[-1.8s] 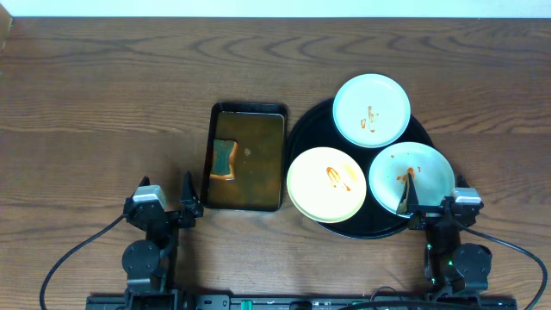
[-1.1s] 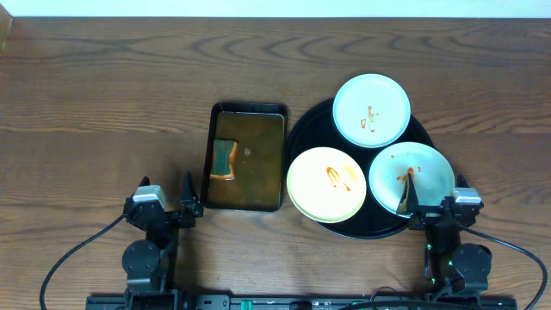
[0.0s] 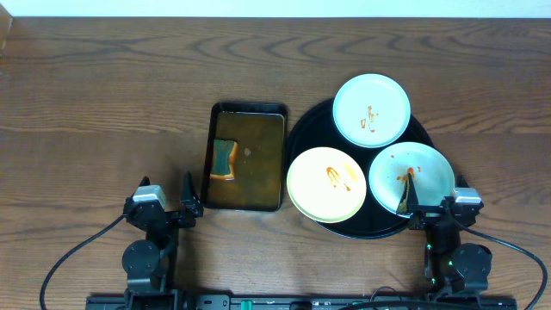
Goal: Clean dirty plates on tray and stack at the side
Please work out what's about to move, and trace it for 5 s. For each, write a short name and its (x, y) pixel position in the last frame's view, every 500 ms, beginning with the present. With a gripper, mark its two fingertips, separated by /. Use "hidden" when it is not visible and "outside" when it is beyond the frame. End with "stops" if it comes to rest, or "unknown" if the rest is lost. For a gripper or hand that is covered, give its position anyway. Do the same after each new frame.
robot's left gripper: (146, 179)/(186, 174) (147, 180)/(186, 175) (147, 177)/(186, 171) (162, 160)/(200, 156) (172, 159)/(208, 155) (199, 147)/(232, 150) (207, 155)/(236, 159) (210, 155)/(237, 160) (224, 160)/(230, 160) (229, 159)/(230, 159) (227, 149)/(229, 149)
robot's right gripper: (409, 175)/(456, 177) (407, 175)/(453, 178) (408, 176)/(454, 181) (408, 173)/(455, 180) (407, 168)/(454, 175) (407, 167)/(454, 174) (407, 167)/(454, 174) (407, 167)/(454, 174) (409, 170)/(455, 176) (443, 174)/(486, 190) (457, 182)/(471, 190)

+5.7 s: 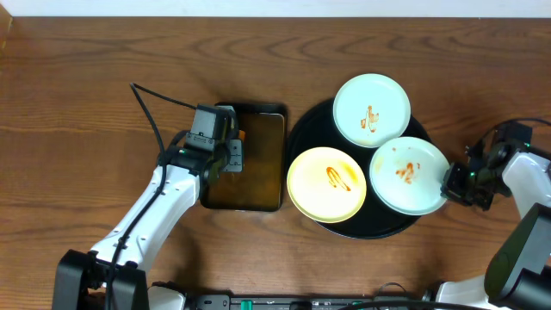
orange and green sponge: (234, 146) (234, 146) (235, 136) (232, 106) (232, 102) (232, 107) (240, 149) (267, 144) (331, 139) (410, 178) (403, 185)
pale green plate: (410, 176) (404, 174) (402, 174) (406, 170) (406, 171) (406, 172) (403, 177) (399, 180) (394, 183) (392, 188) (387, 190)
robot's left gripper: (227, 149)/(229, 149) (227, 149)/(229, 149) (229, 144)/(230, 144) (224, 109)/(226, 109) (223, 106)/(224, 106) (225, 113)/(226, 113) (237, 155)/(238, 155) (249, 155)/(250, 155) (339, 128)/(340, 129) (406, 175)/(407, 176) (406, 183)/(407, 183)
robot's right gripper: (444, 194)/(444, 194) (439, 191)/(439, 191) (435, 191)/(435, 191) (443, 186)/(443, 186) (443, 186)/(443, 186) (444, 188)/(444, 188) (440, 190)/(440, 190) (440, 194)/(440, 194) (429, 193)/(429, 193) (428, 198)/(428, 198) (424, 201)/(424, 201)

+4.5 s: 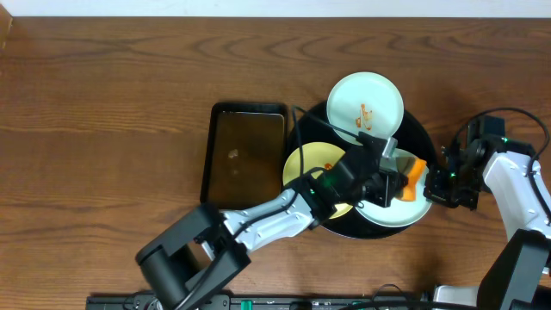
orange and green sponge: (410, 178) (403, 185) (389, 185) (364, 176) (362, 176) (362, 176) (364, 175) (369, 173) (374, 171) (358, 172) (342, 172)
pale green plate: (392, 188) (387, 190) (376, 188) (355, 178) (354, 179) (353, 179) (351, 182) (352, 186) (352, 189) stops
yellow plate: (322, 180) (322, 180) (322, 179) (324, 177) (324, 177) (323, 176) (323, 175) (322, 172) (321, 170) (321, 167) (321, 165)
robot's left gripper: (406, 175)/(407, 176) (406, 183)/(407, 183) (377, 180)/(378, 180) (359, 172)/(360, 173) (356, 173)/(357, 173) (356, 173)/(357, 173) (347, 169)/(348, 169) (329, 156)/(330, 156) (367, 169)/(368, 170) (368, 172)/(369, 172) (340, 178)/(341, 179)
robot's right gripper: (428, 198)/(428, 198) (424, 201)/(424, 201) (422, 201)/(422, 201) (412, 193)/(424, 197) (396, 188)/(405, 191) (384, 188)/(386, 189) (382, 189)/(382, 189) (382, 191)/(382, 191) (383, 195)/(383, 195) stops

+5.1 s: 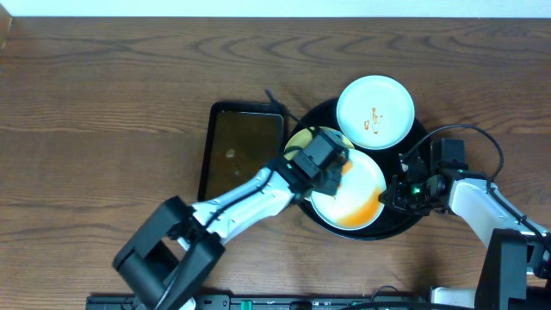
orange and green sponge: (338, 172) (334, 172) (343, 197) (347, 186) (350, 192) hidden hidden hidden hidden hidden hidden
pale green plate: (349, 189) (348, 187) (350, 190) (350, 190) (350, 189) (350, 189) (350, 189) (361, 187) (378, 185) (386, 184) (412, 175)
robot's left gripper: (329, 171)/(330, 172) (321, 166)/(322, 166) (338, 202)/(340, 202) (341, 177)/(343, 177) (341, 193)/(343, 194) (323, 169)/(324, 169) (280, 169)/(282, 169) (256, 157)/(258, 157) stops
robot's right gripper: (381, 198)/(381, 198) (381, 199)/(381, 199) (381, 199)/(381, 199) (381, 200)/(381, 200) (381, 200)/(381, 200) (381, 200)/(381, 200) (380, 197)/(383, 198) (384, 204)/(384, 204) (419, 192)/(419, 192) (424, 196)/(424, 196) (461, 166)/(461, 166)

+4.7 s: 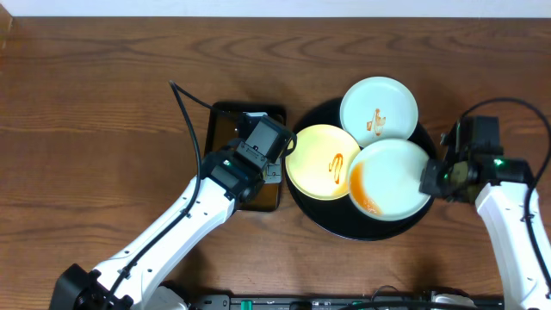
pale green plate: (390, 179) (427, 173) (425, 175) (424, 176) (422, 175) (417, 175) (420, 171) (430, 160) (426, 160) (422, 157) (424, 151)
robot's right gripper: (434, 180)/(434, 180) (466, 158)/(466, 158) (442, 156)/(457, 158) (471, 169)/(497, 185) (452, 183)/(466, 194) (445, 193)/(449, 196) (447, 194)/(447, 194) (468, 177)/(468, 177) (470, 165)/(470, 165) (461, 153)/(461, 153) (457, 138)/(457, 138)

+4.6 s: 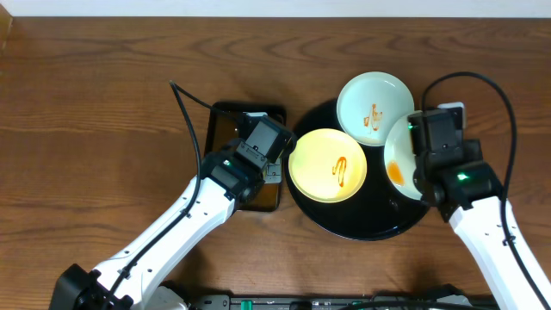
pale green plate: (422, 156) (425, 150) (428, 144) (439, 138) (476, 144) (489, 154) stops
yellow plate: (327, 165) (327, 165) (327, 165) (327, 165) (327, 165) (327, 165) (327, 165) (327, 165) (327, 165) (319, 186) (329, 178)
robot's right gripper: (459, 148)/(459, 148) (460, 137)/(460, 137) (462, 133)/(462, 133) (481, 138)/(481, 138) (519, 166)/(519, 166) (521, 165)/(533, 178) (422, 148)/(435, 156) (366, 175)/(380, 179) (345, 196)/(354, 199) (356, 197)/(356, 197) (367, 179)/(367, 179)

